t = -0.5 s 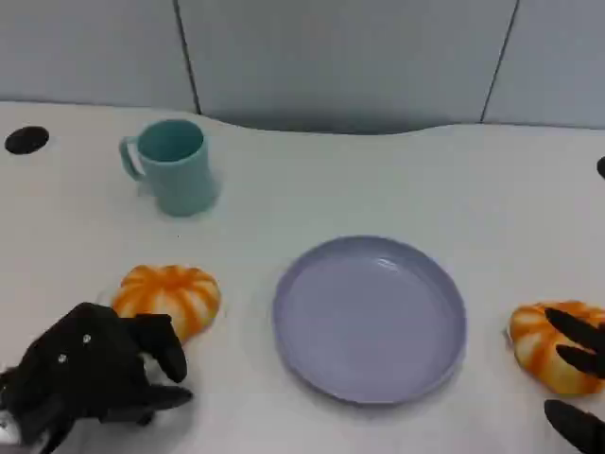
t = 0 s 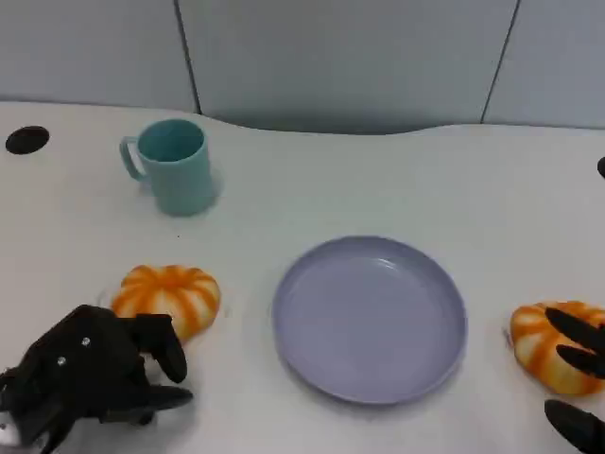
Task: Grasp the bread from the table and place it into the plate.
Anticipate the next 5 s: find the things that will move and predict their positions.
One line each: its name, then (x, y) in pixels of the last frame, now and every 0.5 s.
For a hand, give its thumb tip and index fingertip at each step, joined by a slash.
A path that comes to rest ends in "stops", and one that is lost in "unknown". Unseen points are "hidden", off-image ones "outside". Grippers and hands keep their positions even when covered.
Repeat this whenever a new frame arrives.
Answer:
orange striped bread: (166, 304) (166, 304) (166, 304) (166, 304) (166, 304) (167, 301) (169, 291) (172, 280) (173, 276) (209, 250) (277, 217)
left robot hand: (192, 395)/(180, 379) (188, 365)/(186, 345) (183, 335)/(193, 311) (163, 341)/(219, 258) (159, 326)/(204, 264) (161, 322)/(204, 259) (165, 315)/(198, 257) (169, 307)/(192, 256) (170, 305)/(190, 255) (207, 283)/(221, 228) (274, 257)/(283, 194)
right robot hand: (545, 404)/(557, 348) (543, 403)/(554, 347) (540, 403)/(552, 346) (538, 401)/(550, 345) (549, 398)/(555, 342) (554, 395)/(558, 338) (557, 395)/(560, 337) (560, 395)/(563, 337) (561, 395)/(563, 337) (555, 395)/(559, 336) (547, 394)/(553, 335)

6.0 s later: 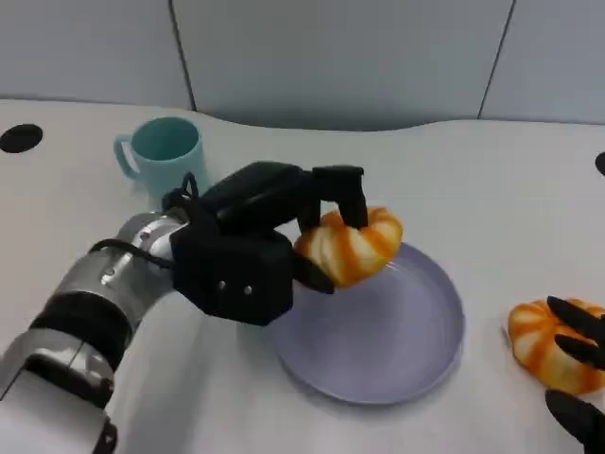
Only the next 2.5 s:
orange striped bread: (348, 247) (344, 281) (337, 331) stops
left robot hand: (332, 289)/(358, 225) (323, 316)/(358, 267) (311, 334)/(383, 291) (272, 324)/(326, 262) (234, 314)/(270, 233) (211, 307)/(236, 216)

